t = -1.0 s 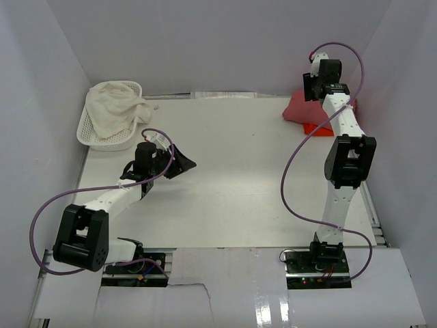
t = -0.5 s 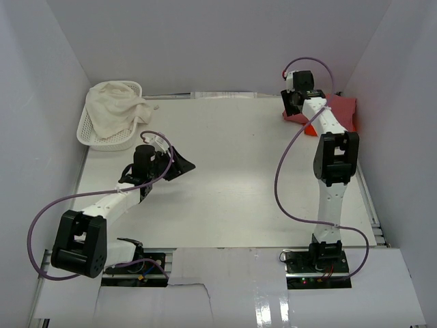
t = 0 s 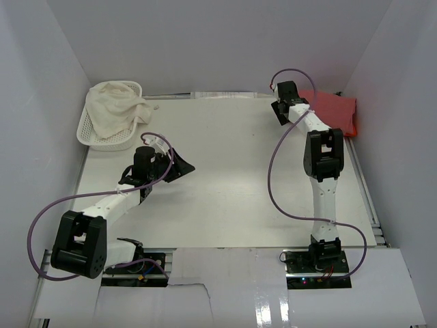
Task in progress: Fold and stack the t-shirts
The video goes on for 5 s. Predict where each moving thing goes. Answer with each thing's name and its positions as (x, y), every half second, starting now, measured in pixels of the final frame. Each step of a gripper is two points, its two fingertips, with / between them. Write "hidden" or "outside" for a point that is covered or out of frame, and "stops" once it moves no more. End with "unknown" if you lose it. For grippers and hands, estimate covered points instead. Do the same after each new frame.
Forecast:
robot's right gripper: (288, 121)/(301, 114) (295, 117)/(299, 114) (299, 114)/(299, 114) (310, 107)/(310, 107) (302, 126)/(304, 125) (279, 124)/(297, 118) (280, 121)/(299, 118) (290, 126)/(290, 126) (297, 116)/(297, 116) (295, 135)/(295, 135) (278, 115)/(299, 113)

